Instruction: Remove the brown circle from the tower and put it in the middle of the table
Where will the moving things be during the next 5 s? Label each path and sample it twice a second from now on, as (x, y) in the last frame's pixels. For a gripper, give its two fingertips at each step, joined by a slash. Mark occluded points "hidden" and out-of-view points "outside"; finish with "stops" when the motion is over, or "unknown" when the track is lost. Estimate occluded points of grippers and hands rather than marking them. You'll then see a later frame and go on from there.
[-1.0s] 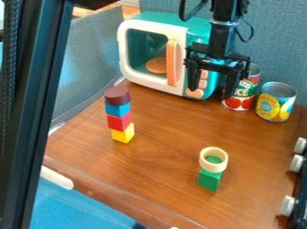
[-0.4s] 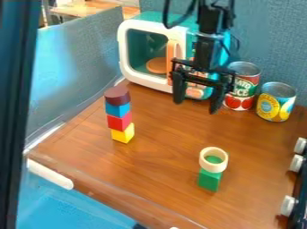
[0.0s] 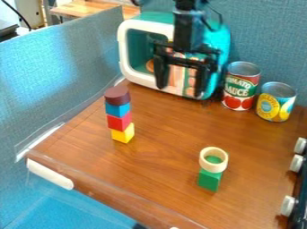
brown round block: (118, 95) (118, 95) (118, 95) (118, 95) (118, 95) (119, 96) (119, 96) (118, 97) (122, 95) (142, 86) (175, 104)
black robot gripper: (161, 89)/(198, 97) (124, 73)/(159, 78) (109, 76)/(142, 79) (102, 84)/(134, 87) (100, 90)/(132, 91) (100, 95)/(132, 96) (100, 99)/(131, 99) (101, 102)/(128, 101) (106, 98)/(134, 100) (125, 88)/(152, 93) (158, 105)/(185, 112)

